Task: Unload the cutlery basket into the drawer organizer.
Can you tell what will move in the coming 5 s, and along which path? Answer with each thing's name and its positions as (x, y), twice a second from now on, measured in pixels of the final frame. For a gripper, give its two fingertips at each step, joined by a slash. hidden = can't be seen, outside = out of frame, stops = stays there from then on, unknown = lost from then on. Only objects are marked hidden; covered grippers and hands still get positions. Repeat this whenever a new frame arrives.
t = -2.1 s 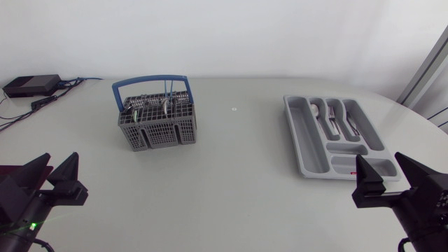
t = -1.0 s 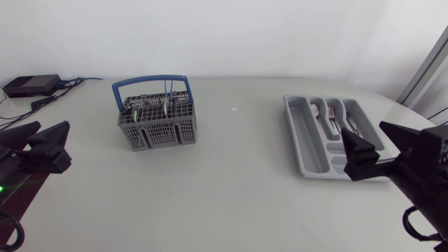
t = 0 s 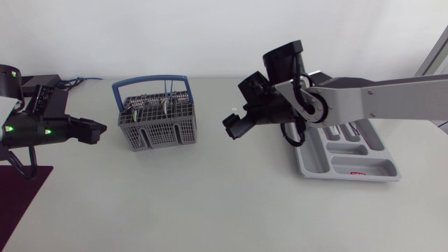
gray cutlery basket with blue handle: (157, 118) (157, 118) (172, 127) (190, 139) (208, 151) (212, 153) (210, 153) (206, 154) (202, 155) (204, 153) (209, 146)
metal teaspoon: (133, 118) (133, 118) (146, 129) (163, 142) (179, 156) (183, 159) (181, 159) (177, 158) (172, 158) (175, 156) (181, 145)
green plastic spoon: (138, 124) (138, 124) (153, 135) (171, 150) (190, 164) (193, 167) (191, 167) (186, 167) (180, 167) (181, 166) (184, 154)
white plastic spoon: (166, 115) (166, 115) (182, 125) (202, 136) (223, 148) (227, 150) (225, 150) (221, 151) (216, 153) (218, 151) (220, 148)
robot's left gripper: (91, 127)/(116, 133) (98, 121)/(121, 127) (98, 118)/(120, 125) (97, 115)/(120, 123) (100, 115)/(122, 123) (129, 133)/(148, 151) (153, 149)/(169, 171) (161, 133)/(177, 153) (136, 116)/(156, 141) (147, 142)/(164, 164) (156, 129)/(172, 149)
robot's right gripper: (221, 124)/(244, 108) (187, 107)/(206, 92) (180, 101)/(195, 90) (190, 99)/(193, 97) (237, 125)/(240, 123) (260, 125)/(282, 109) (265, 151)/(285, 138) (249, 157)/(270, 142) (257, 154)/(279, 140) (253, 164)/(273, 150) (250, 166)/(270, 151)

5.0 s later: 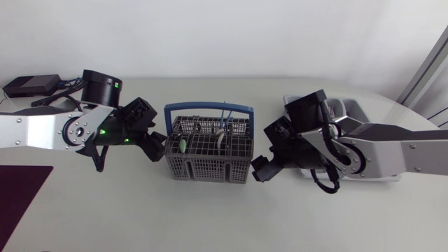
robot's left gripper: (156, 129)/(172, 149) (149, 124)/(165, 145) (164, 145)/(174, 163) (172, 137)/(181, 153) (172, 138)/(180, 152) (179, 136)/(187, 149) (179, 138)/(184, 147) (179, 138)/(182, 144) (178, 132)/(180, 137) (170, 121)/(173, 127) (162, 101)/(166, 108)
robot's right gripper: (250, 166)/(270, 151) (262, 159)/(285, 143) (267, 166)/(289, 150) (267, 167)/(290, 151) (267, 168)/(290, 151) (268, 167)/(291, 151) (269, 167)/(292, 151) (271, 166)/(293, 150) (272, 167)/(295, 151) (275, 165)/(298, 148) (277, 163)/(300, 146)

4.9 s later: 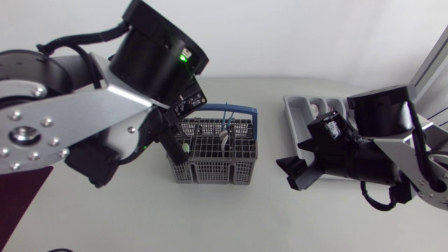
metal teaspoon: hidden (202, 94) (260, 118) (267, 124) (275, 129) (278, 131) (278, 132) (278, 134) (294, 141) (320, 148) (347, 156)
robot's left gripper: (166, 106)/(169, 112) (185, 77)/(191, 85) (234, 99)/(240, 103) (250, 112)/(256, 115) (255, 114)/(261, 119) (255, 115)/(261, 119) (254, 115)/(260, 119) (254, 114)/(260, 118) (190, 63)/(196, 66) (178, 124)/(183, 127) (170, 128)/(190, 148)
robot's right gripper: (276, 164)/(299, 147) (287, 157)/(313, 133) (278, 156)/(308, 122) (260, 144)/(281, 118) (260, 139)/(272, 125) (265, 134)/(272, 126) (267, 127)/(269, 124) (268, 134)/(269, 133) (288, 152)/(289, 151) (318, 166)/(318, 165) (342, 167)/(342, 167)

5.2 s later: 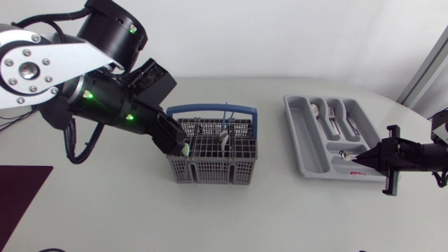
metal teaspoon: (358, 160) (356, 164) (354, 168) stops
robot's left gripper: (170, 128)/(190, 148) (169, 127)/(189, 148) (168, 134)/(188, 157) (160, 148)/(177, 176) (160, 153)/(172, 186) (162, 157)/(172, 189) (162, 154)/(173, 186) stops
robot's right gripper: (351, 162)/(351, 162) (349, 168)/(350, 164) (341, 162)/(344, 144) (272, 167)/(279, 144) (229, 156)/(242, 138) (193, 156)/(212, 143) (179, 154)/(198, 145) (181, 154)/(194, 148) (182, 150)/(187, 148) (181, 149)/(182, 149) (178, 139)/(179, 139)

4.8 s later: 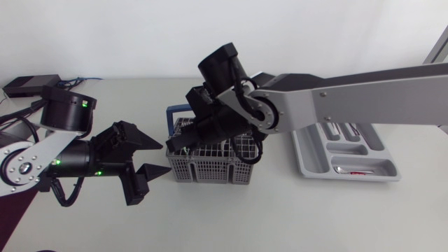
green plastic spoon: (186, 154) (186, 143) (224, 120) (327, 114) (362, 155) (362, 164) (354, 169) stops
robot's left gripper: (163, 152)/(173, 183) (164, 153)/(174, 184) (165, 155)/(174, 189) (179, 150)/(188, 186) (183, 148)/(191, 183) (185, 145)/(193, 179) (190, 145)/(199, 178) (193, 140)/(201, 173) (193, 140)/(201, 173) (191, 140)/(199, 172) (188, 139)/(195, 171)
robot's right gripper: (180, 142)/(180, 142) (180, 135)/(180, 135) (217, 105)/(217, 105) (341, 111)/(341, 111) (360, 148)/(360, 148) (345, 160)/(348, 159) (339, 153)/(354, 148) (293, 145)/(309, 140) (256, 135)/(280, 135) (232, 133)/(252, 138) (220, 136)/(233, 139)

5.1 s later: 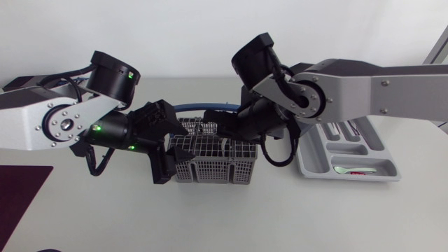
white plastic spoon: (224, 149) (224, 149) (235, 142) (250, 133) (264, 124) (324, 140) (366, 156) (364, 162) (358, 169) stops
robot's left gripper: (188, 139)/(195, 171) (189, 142)/(196, 175) (190, 144)/(196, 176) (190, 144)/(196, 176) (194, 148)/(199, 181) (197, 149)/(202, 185) (198, 151)/(203, 187) stops
robot's right gripper: (219, 136)/(232, 139) (219, 140)/(227, 142) (223, 140)/(224, 140) (227, 126)/(227, 126) (261, 105)/(261, 105) (336, 116)/(336, 116) (367, 142)/(367, 142) (358, 154)/(358, 154) (340, 163)/(351, 162) (306, 149)/(326, 154) (247, 134)/(266, 143)

